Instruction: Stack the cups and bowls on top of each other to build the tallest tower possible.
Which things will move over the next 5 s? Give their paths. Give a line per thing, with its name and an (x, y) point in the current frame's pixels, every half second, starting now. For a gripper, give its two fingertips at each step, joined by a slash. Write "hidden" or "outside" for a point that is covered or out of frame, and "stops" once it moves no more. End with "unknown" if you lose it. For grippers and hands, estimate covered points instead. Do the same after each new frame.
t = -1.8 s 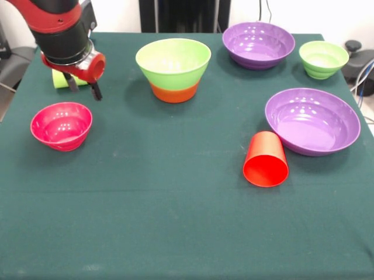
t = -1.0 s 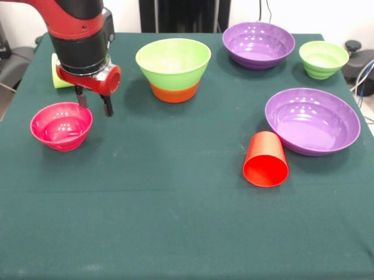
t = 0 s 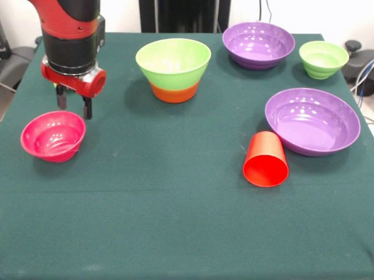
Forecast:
robot gripper: (63, 108)/(88, 118) (40, 98)/(66, 110) (29, 102)/(54, 115) (11, 113)/(36, 127) (7, 123)/(31, 136) (17, 127)/(40, 140) (20, 123)/(43, 135) (20, 122)/(42, 135) (27, 126)/(49, 138) (43, 132)/(64, 143) (51, 135)/(72, 146)

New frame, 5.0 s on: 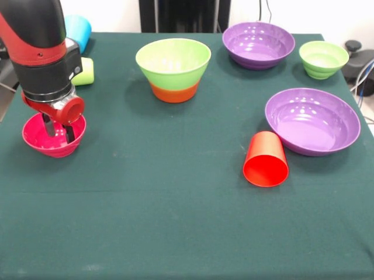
pink bowl: (54, 132) (53, 132) (52, 131) (52, 130) (52, 130) (52, 130) (52, 130) (52, 130) (52, 130) (60, 130) (73, 129)
robot gripper: (51, 135)/(72, 146) (50, 135)/(70, 146) (50, 130)/(71, 141) (47, 118)/(69, 129) (54, 110)/(77, 121) (74, 113)/(99, 121) (86, 123)/(115, 127) (75, 123)/(105, 125) (69, 124)/(100, 126) (83, 135)/(111, 137) (92, 143)/(119, 144)

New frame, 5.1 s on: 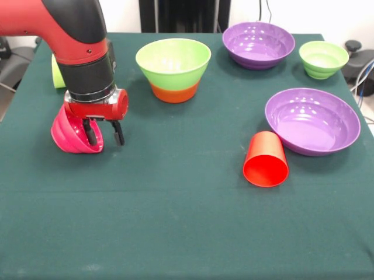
pink bowl: (76, 129) (75, 129) (70, 130) (71, 132) (72, 133) (72, 134) (69, 134) (41, 142) stops
robot gripper: (93, 144)/(120, 145) (92, 144)/(119, 144) (85, 137)/(113, 139) (70, 119)/(100, 121) (68, 115)/(97, 118) (65, 115)/(95, 118) (54, 123)/(84, 126) (39, 129)/(68, 133) (37, 130)/(66, 134) (37, 125)/(66, 129) (37, 117)/(67, 122)

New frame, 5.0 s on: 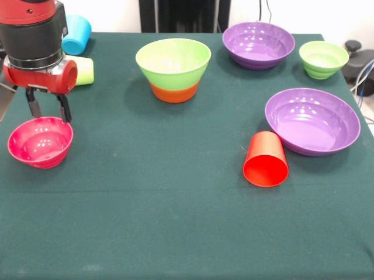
robot gripper: (37, 117)/(67, 122) (44, 117)/(74, 122) (59, 118)/(88, 122) (74, 125)/(102, 128) (90, 132)/(117, 134) (88, 128)/(116, 129) (74, 112)/(103, 115) (66, 106)/(96, 108) (57, 116)/(88, 120) (38, 127)/(70, 132) (24, 129)/(56, 135)

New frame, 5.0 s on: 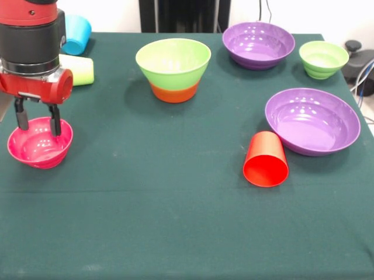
pink bowl: (40, 142) (40, 142) (40, 142) (46, 143) (59, 146) (54, 146) (43, 145) (33, 146) (31, 138) (34, 121) (41, 84)
robot gripper: (24, 129)/(56, 135) (25, 138)/(57, 144) (37, 147)/(69, 153) (51, 156)/(81, 161) (63, 164)/(91, 169) (64, 163)/(87, 167) (65, 159)/(78, 162) (50, 141)/(61, 144) (41, 126)/(51, 129) (44, 110)/(54, 113) (52, 73)/(61, 76)

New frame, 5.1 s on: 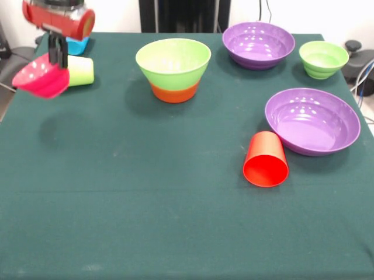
pink bowl: (43, 76) (44, 36) (45, 20) (66, 14) (91, 17) (105, 20) (123, 17) (138, 20) (151, 29) (162, 42) (172, 48)
robot gripper: (54, 64)/(63, 68) (52, 22)/(61, 26) (53, 3)/(62, 9) (75, 0)/(83, 2) (98, 1)/(106, 5) (112, 4)/(119, 9) (129, 2)/(136, 7) (143, 4)/(150, 9) (156, 12)/(163, 18) (167, 25)/(174, 31) (178, 32)/(183, 37)

